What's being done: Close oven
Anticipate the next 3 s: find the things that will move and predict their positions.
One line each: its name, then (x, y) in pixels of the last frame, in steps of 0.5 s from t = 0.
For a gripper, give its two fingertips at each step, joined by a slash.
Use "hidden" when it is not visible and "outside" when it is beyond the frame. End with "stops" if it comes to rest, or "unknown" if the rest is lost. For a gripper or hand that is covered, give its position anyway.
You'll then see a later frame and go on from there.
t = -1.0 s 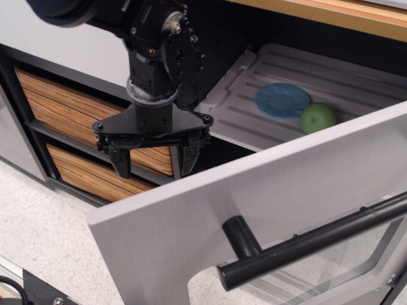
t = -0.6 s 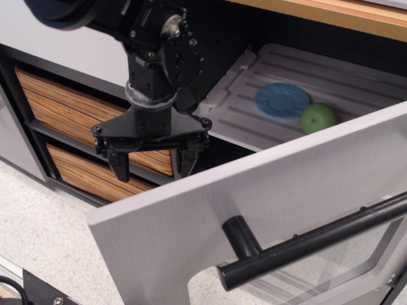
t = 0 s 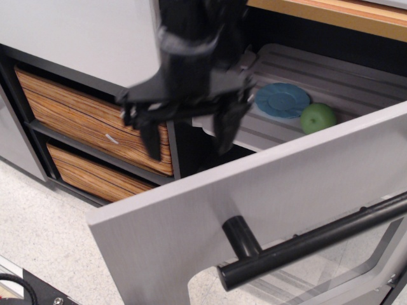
grey oven door with black handle: (285, 243) (285, 243) (285, 243) (285, 243) (281, 234) (278, 170) (287, 137)
black robot gripper: (156, 160)/(223, 154) (237, 106)/(327, 92) (344, 146)/(406, 130) (392, 267)/(406, 255) (378, 301)/(406, 295) (311, 261)/(382, 261) (286, 215)/(355, 214)

